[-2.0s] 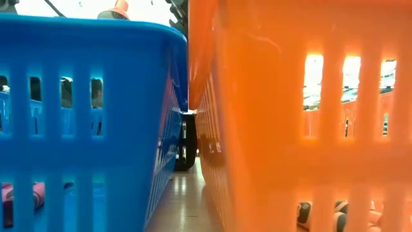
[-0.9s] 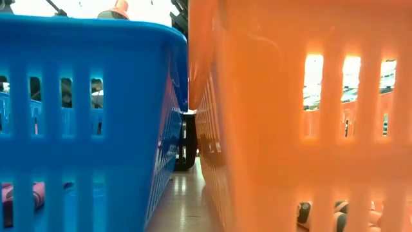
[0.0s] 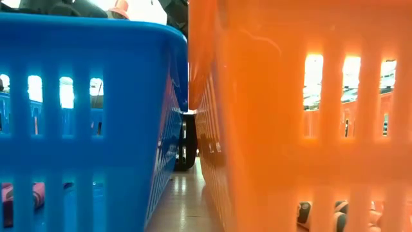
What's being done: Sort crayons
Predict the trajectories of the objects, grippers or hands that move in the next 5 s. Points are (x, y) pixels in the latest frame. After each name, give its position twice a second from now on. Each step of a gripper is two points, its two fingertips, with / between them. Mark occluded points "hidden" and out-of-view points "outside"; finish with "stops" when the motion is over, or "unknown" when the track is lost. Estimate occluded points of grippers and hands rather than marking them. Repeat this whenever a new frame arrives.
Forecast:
left gripper: (106, 58)/(90, 58) (106, 39)/(90, 39) (104, 32)/(88, 32) (103, 29)/(87, 29) (108, 33)/(86, 33) (113, 59)/(82, 59) (107, 96)/(78, 96) (99, 110)/(73, 110) (93, 126)/(68, 126) (94, 140)/(69, 140) (96, 148)/(75, 148)

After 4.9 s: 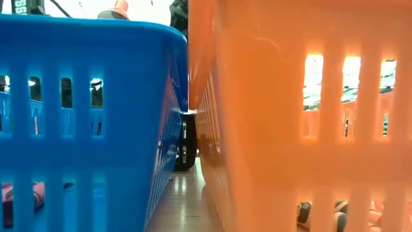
orange crayon: hidden hidden hidden hidden hidden (158, 8) hidden hidden (138, 8) hidden hidden
left gripper: (97, 148)/(74, 148) (95, 148)/(80, 148) (93, 139)/(84, 139) (95, 109)/(86, 109) (105, 62)/(95, 62) (113, 37)/(100, 37) (114, 29)/(99, 29) (120, 30)/(93, 30) (121, 38)/(89, 38) (114, 65)/(85, 65) (113, 76)/(84, 76)

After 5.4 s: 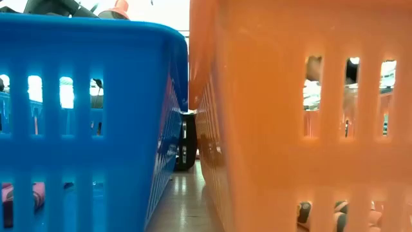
orange crayon: (335, 85) (339, 180) (341, 218) (341, 218) (341, 218) (341, 218) (341, 218) (341, 218) (341, 218) (341, 218) (347, 221)
left gripper: (113, 81)/(84, 81) (110, 99)/(84, 99) (109, 108)/(84, 108) (109, 110)/(84, 110) stops

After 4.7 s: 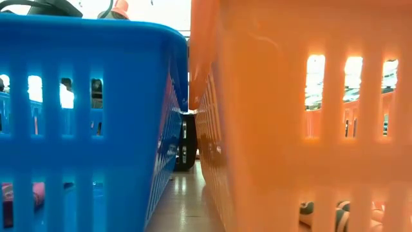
orange crayon: (341, 218) (351, 222) stops

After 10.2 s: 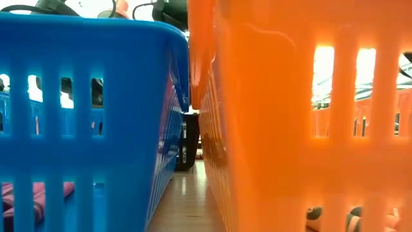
pink-purple crayon: hidden hidden hidden hidden hidden hidden hidden (121, 10) (74, 83) (35, 197) (35, 197)
right gripper: outside outside outside outside outside outside outside (116, 12)/(126, 15) (99, 16)/(124, 21) (103, 23)/(145, 29) outside

